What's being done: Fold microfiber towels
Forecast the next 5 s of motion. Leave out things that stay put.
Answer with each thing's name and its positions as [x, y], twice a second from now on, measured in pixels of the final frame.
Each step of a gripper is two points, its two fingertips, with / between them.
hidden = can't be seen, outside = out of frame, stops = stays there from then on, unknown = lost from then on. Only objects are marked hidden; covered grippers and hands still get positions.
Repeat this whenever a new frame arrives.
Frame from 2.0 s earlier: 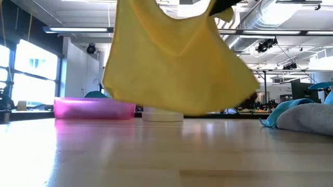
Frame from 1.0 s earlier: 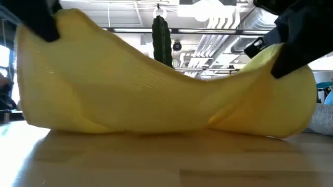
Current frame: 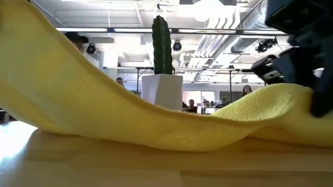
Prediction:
yellow microfiber towel: [146, 108] [147, 106] [148, 104] [143, 103] [120, 118] [117, 119] [116, 121] [116, 122] [118, 124] [120, 124] [121, 124]
robot's left gripper: outside outside outside outside [19, 78]/[19, 78] [45, 90]/[45, 90] [47, 95]/[47, 95] [45, 94]/[45, 95] [37, 82]/[38, 91] [54, 95]/[48, 100] [27, 128]/[21, 133]
robot's right gripper: [315, 114]/[295, 115] [332, 125]/[312, 125] outside [289, 112]/[289, 112] [216, 108]/[216, 108] [206, 109]/[206, 109] [204, 123]/[204, 123] [203, 120]/[203, 120] [221, 117]/[216, 114] [234, 97]/[230, 97] [242, 112]/[241, 113]

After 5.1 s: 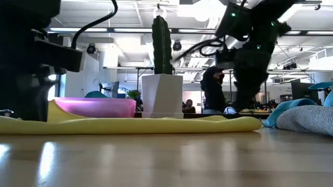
yellow microfiber towel: [121, 124] [115, 125] [115, 126] [117, 126] [133, 124] [167, 119] [161, 113] [136, 113] [119, 114] [119, 113] [120, 118]
robot's left gripper: [20, 130]/[15, 133] [7, 132]/[4, 134] [10, 132]/[8, 133] [12, 130]/[10, 132] [17, 94]/[14, 94] outside outside outside outside outside outside
robot's right gripper: [236, 110]/[236, 113] [225, 111]/[232, 121] [213, 119]/[221, 130] [219, 125]/[222, 128] [232, 129]/[232, 129] [249, 92]/[249, 92] [196, 66]/[196, 66] [119, 83]/[119, 83] [90, 86]/[100, 90] [145, 72]/[152, 70] [150, 105]/[155, 103]

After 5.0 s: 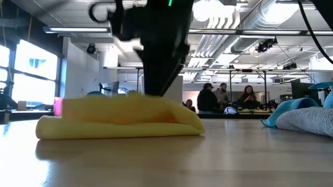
yellow microfiber towel: [120, 118] [120, 122] [120, 122] [120, 122] [120, 122] [121, 122] [126, 122] [132, 122] [135, 121] [133, 119] [124, 106]
robot's left gripper: outside [8, 29]/[7, 28] [20, 71]/[19, 71] [80, 65]/[81, 63] [81, 67]/[83, 61] [81, 71]/[93, 50] [32, 114]/[68, 89] [67, 129]/[102, 107] [89, 131]/[106, 122] [100, 122]/[101, 122] [109, 84]/[109, 84]
robot's right gripper: [150, 105]/[155, 103] [187, 39]/[185, 40] [226, 53]/[225, 55] [250, 60]/[247, 66] [255, 74]/[253, 78] [256, 77]/[254, 81] [256, 78]/[254, 82] [257, 81]/[255, 84] [258, 81]/[256, 85] [258, 81]/[256, 85] [259, 84]/[257, 87]

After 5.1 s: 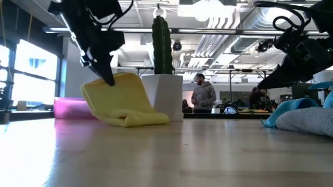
yellow microfiber towel: [122, 102] [115, 100] [109, 97] [103, 95] [100, 96] [97, 97] [95, 98] [94, 99] [93, 101] stops
robot's left gripper: [111, 82]/[111, 82] [116, 82]/[116, 82] [108, 81]/[108, 81] [90, 87]/[90, 87] [94, 82]/[94, 82] [87, 84]/[88, 84] [74, 87]/[74, 88] [76, 86]/[81, 86] [96, 70]/[105, 69] [119, 75]/[128, 70] [140, 56]/[145, 43]

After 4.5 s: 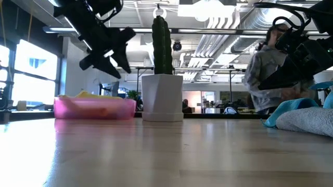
gray microfiber towel: [315, 120] [315, 120] [315, 120] [315, 120] [315, 120] [315, 120] [315, 120] [304, 135] [282, 145] [260, 144] [260, 144]
robot's left gripper: [119, 75]/[128, 70] [140, 56]/[145, 43] outside outside outside outside outside outside outside outside outside
robot's right gripper: [260, 86]/[258, 88] [260, 86]/[258, 88] [259, 86]/[257, 88] [253, 59]/[255, 71] [252, 54]/[253, 66] outside/[255, 7] outside outside [191, 77]/[189, 79] [305, 87]/[298, 98] [328, 112]/[321, 123]

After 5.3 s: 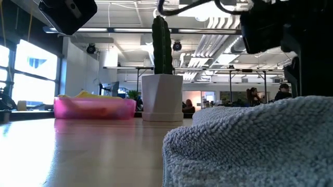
gray microfiber towel: [260, 144] [260, 143] [266, 93] [233, 40] [182, 70] [174, 81] [180, 93] [185, 105] [185, 106] [186, 108] [187, 109]
robot's left gripper: outside outside outside outside outside outside [135, 15]/[130, 6] [151, 74]/[149, 81] [182, 109]/[185, 122] [179, 121]/[182, 128] [166, 96]/[166, 96]
robot's right gripper: [312, 114]/[309, 126] [320, 131]/[317, 135] [269, 18]/[269, 18] outside outside [191, 10]/[191, 10] [185, 18]/[185, 18] [197, 69]/[197, 69] [198, 82]/[198, 82] [191, 78]/[191, 78] [208, 80]/[208, 80]

